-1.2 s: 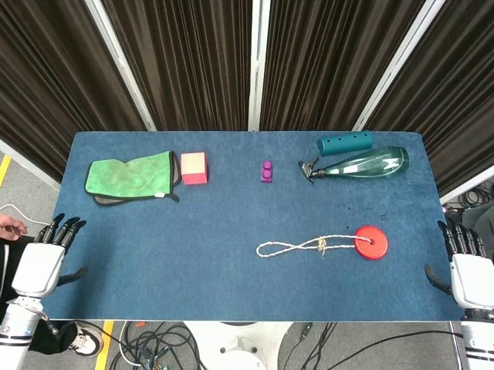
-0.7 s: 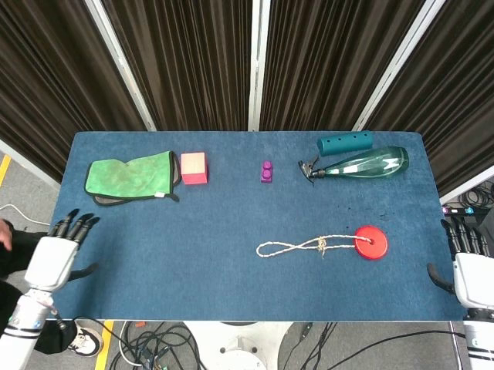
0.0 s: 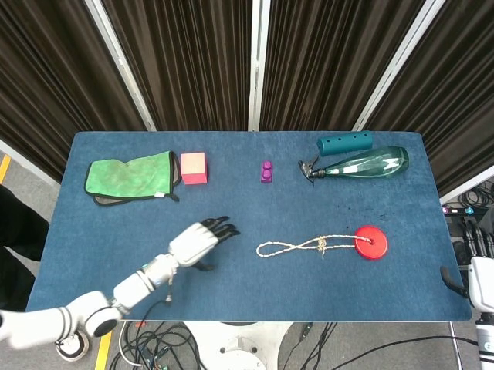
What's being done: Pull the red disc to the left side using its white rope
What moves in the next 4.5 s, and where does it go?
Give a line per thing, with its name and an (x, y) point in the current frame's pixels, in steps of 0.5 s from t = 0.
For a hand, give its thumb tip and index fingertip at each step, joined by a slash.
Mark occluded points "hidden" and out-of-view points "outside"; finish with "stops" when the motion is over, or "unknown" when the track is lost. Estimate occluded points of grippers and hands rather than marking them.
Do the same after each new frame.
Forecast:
red disc: (370, 242) (370, 242) (370, 242) (364, 242) (338, 245) (308, 245) (224, 239) (155, 235) (142, 234) (142, 234)
white rope: (312, 245) (312, 245) (312, 245) (305, 246) (285, 249) (255, 243) (165, 234) (103, 232) (104, 231) (115, 227)
left robot hand: (214, 267)/(240, 233) (238, 273)/(265, 242) (244, 276)/(270, 249) (237, 275)/(263, 248) (228, 270)/(252, 246) (203, 255)/(218, 236) (109, 240)/(115, 226) (56, 234)/(61, 223) (78, 233)/(81, 207) (106, 234)/(107, 185)
right robot hand: (442, 267)/(460, 223) (445, 268)/(463, 224) (447, 268)/(466, 224) (446, 268)/(465, 224) (444, 267)/(462, 223) (441, 266)/(458, 222) (439, 265)/(454, 222) (436, 265)/(450, 222) stops
human hand: outside (3, 239)/(15, 235) (8, 262)/(20, 258) (5, 213)/(11, 212) (1, 172)/(5, 171) (4, 184)/(12, 184) outside outside outside (2, 190)/(7, 186)

